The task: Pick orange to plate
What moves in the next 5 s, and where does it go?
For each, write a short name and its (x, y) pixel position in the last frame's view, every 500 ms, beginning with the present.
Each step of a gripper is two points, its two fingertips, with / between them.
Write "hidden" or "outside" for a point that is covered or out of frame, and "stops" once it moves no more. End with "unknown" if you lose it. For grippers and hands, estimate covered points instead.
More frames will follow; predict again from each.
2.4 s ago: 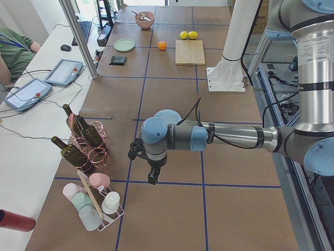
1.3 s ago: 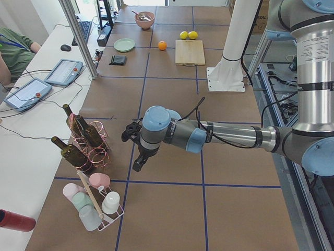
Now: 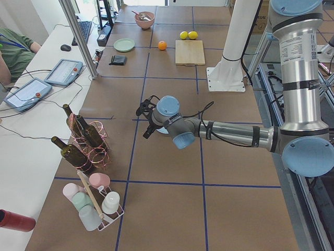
light blue plate: (167, 121) (167, 121) (167, 121) (166, 120) (165, 119) (163, 116) (160, 100) (159, 87) (159, 76) stops
robot's left gripper: (147, 135)/(156, 123) (155, 131)/(158, 122) (158, 133)/(160, 125) (159, 134)/(161, 126) (160, 134)/(161, 128) (161, 128)/(161, 128) (158, 111)/(159, 111) (155, 91)/(155, 90) (157, 84)/(157, 84) (157, 85)/(158, 81) (149, 89)/(154, 79)

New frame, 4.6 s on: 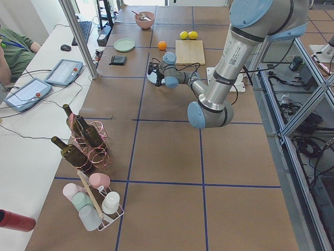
robot's left gripper: (156, 86)/(157, 80) (146, 89)/(152, 80) (135, 109)/(144, 98) (137, 155)/(147, 140) (155, 190)/(161, 171) (159, 194)/(165, 175) stops
robot's right gripper: (175, 5)/(172, 2) (172, 4)/(168, 1) (167, 8)/(164, 5) (161, 14)/(158, 11) (159, 19)/(157, 16) (159, 34)/(158, 29) (162, 44)/(161, 38) (164, 48)/(162, 41) (164, 50)/(163, 43) (164, 51)/(163, 45) (161, 54)/(160, 48)

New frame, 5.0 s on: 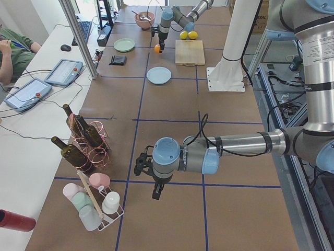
orange: (159, 49) (158, 58) (158, 68) (158, 73) stops
robot's left gripper: (157, 194)/(164, 175) (158, 195)/(164, 176) (158, 194)/(165, 175) (158, 194)/(164, 175) (158, 194)/(164, 175) (158, 193)/(164, 174) (157, 191)/(163, 173) (158, 186)/(164, 167) (157, 183)/(163, 164) stops
robot's right gripper: (161, 54)/(160, 49) (157, 64)/(158, 58) (157, 76)/(158, 69) (160, 79)/(161, 72) (159, 79)/(160, 71) (152, 68)/(153, 60) (146, 41)/(145, 34) (151, 20)/(148, 15) (165, 10)/(162, 5) (172, 5)/(170, 0) (172, 1)/outside

